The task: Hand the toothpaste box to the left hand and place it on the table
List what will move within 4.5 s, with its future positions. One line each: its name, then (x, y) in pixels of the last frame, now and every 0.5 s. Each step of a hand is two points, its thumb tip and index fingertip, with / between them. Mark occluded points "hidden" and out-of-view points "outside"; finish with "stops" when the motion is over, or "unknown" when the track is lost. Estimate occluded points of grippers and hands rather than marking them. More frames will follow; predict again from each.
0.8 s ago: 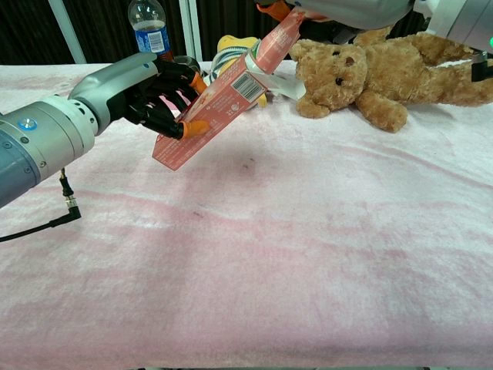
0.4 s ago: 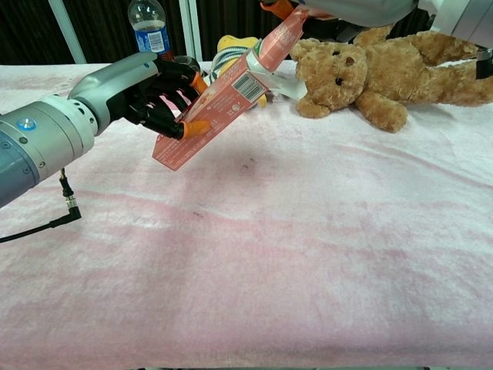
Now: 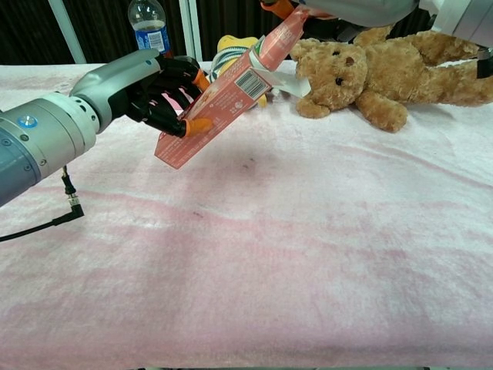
pink Colgate toothpaste box: (213, 109) (216, 109) (225, 105) (239, 85) (233, 72) (214, 75) (174, 113) (143, 148) (133, 168) (132, 173)
pink toothpaste tube: (270, 54) (271, 53) (272, 53) (275, 32) hidden hidden hidden hidden hidden hidden
left robot hand: (211, 123)/(210, 89) (213, 124)/(211, 90) (223, 122)/(220, 88) (237, 106)/(230, 71) (231, 92)/(222, 55) (213, 95)/(205, 58) (173, 127)/(174, 93) (144, 159)/(152, 128) (132, 173)/(148, 117) (79, 171)/(102, 75)

